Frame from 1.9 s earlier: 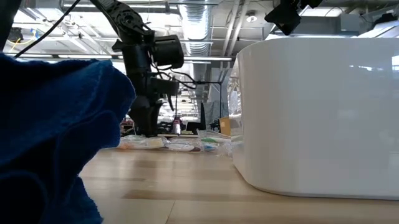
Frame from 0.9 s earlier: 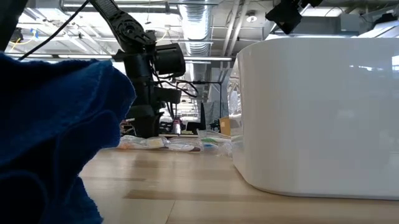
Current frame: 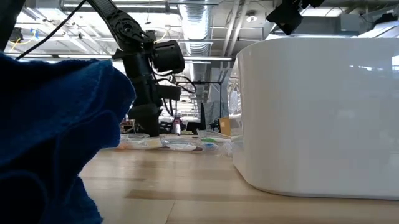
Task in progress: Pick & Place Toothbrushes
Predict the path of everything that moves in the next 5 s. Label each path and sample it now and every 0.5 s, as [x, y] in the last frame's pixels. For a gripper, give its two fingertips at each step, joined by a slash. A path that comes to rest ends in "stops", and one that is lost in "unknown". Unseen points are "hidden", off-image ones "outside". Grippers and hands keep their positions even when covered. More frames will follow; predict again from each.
green toothbrush in clear wrapper: [157, 139] [171, 109] [191, 69] [210, 30] [211, 4] [210, 2] [210, 2] [211, 4] [212, 7] [213, 11] [215, 15]
robot's left gripper: [157, 140]/[157, 140] [179, 108]/[179, 108] [205, 53]/[205, 53] [220, 15]/[220, 14] outside outside outside outside outside outside outside
robot's right gripper: outside/[268, 23] outside/[265, 19] outside outside outside outside outside outside outside/[220, 0] [218, 1]/[215, 17] outside/[213, 12]

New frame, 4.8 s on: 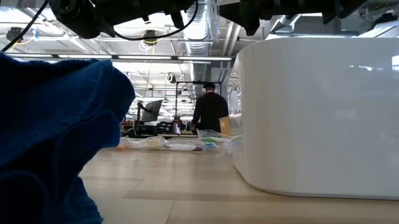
green toothbrush in clear wrapper: [213, 14] [217, 17] [221, 19] [223, 21] [223, 22] [223, 28] [233, 48] hidden hidden hidden hidden
robot's left gripper: outside outside outside outside outside [203, 6]/outside [185, 9]/outside [182, 3]/outside outside outside [178, 5]/outside
robot's right gripper: outside/[213, 14] outside/[213, 12] outside/[213, 14] [214, 7]/[214, 13] [215, 17]/[215, 18] [215, 29]/[215, 30] [232, 62]/[232, 62] [255, 81]/[255, 81] [264, 113]/[263, 113] [265, 123]/[264, 123] [261, 122]/[260, 122]

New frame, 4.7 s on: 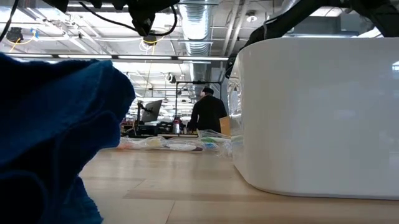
robot's left gripper: outside [178, 5]/outside [178, 3]/outside [179, 3]/outside [183, 11]/outside [188, 15]/[187, 3] [189, 9]/outside [188, 7]/outside [178, 28]/[177, 21] [162, 73]/[162, 73] [149, 99]/[149, 99]
robot's right gripper: [262, 122]/[261, 122] [259, 122]/[258, 122] [262, 123]/[258, 121] [260, 123]/[254, 120] [262, 106]/[259, 104] [255, 71]/[255, 72] [237, 13]/[237, 14] outside outside outside outside

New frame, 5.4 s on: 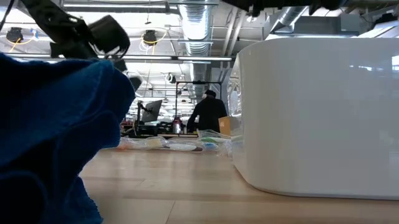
orange toothbrush in clear wrapper: hidden hidden hidden hidden hidden hidden hidden [146, 71] [167, 52] [183, 22] [193, 5]
robot's left gripper: [127, 111]/[127, 111] [107, 126]/[110, 127] [84, 132]/[92, 135] [83, 135]/[91, 138] [73, 143]/[79, 145] [82, 143]/[83, 144] [119, 108]/[119, 108] [153, 68]/[154, 67] [175, 44]/[175, 44] [186, 7]/[186, 6] outside
robot's right gripper: [219, 0]/[219, 0] [219, 7]/[219, 7] [219, 9]/[219, 10] [219, 12]/[219, 12] [219, 11]/[219, 11] [219, 12]/[219, 12] [219, 10]/[219, 10] outside outside outside outside

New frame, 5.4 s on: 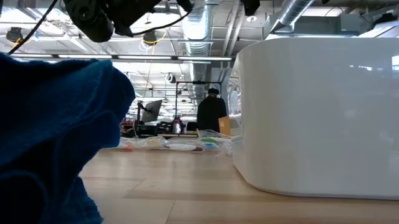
orange toothbrush in clear wrapper: hidden hidden [216, 2] [220, 3] [221, 5] [222, 9] [223, 14] [226, 18] [236, 23] [281, 27] [338, 19]
robot's left gripper: outside outside outside outside outside outside outside [193, 47]/[195, 41] [182, 63]/[184, 57] [183, 62]/[184, 57] [189, 47]/[191, 41]
robot's right gripper: outside outside outside outside outside outside [216, 10]/[216, 11] [218, 17]/[218, 17] [232, 34]/[232, 35] [285, 44]/[285, 44] [356, 37]/[355, 38]

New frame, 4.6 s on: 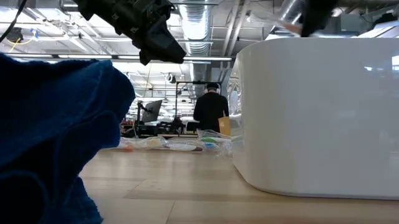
orange toothbrush in clear wrapper: [292, 28] [349, 17] hidden hidden hidden hidden hidden hidden hidden hidden hidden
robot's left gripper: [183, 61]/[185, 56] [192, 38]/[193, 31] outside outside stops
robot's right gripper: [300, 44]/[300, 44] [367, 32]/[366, 33] outside outside outside outside outside outside outside outside outside

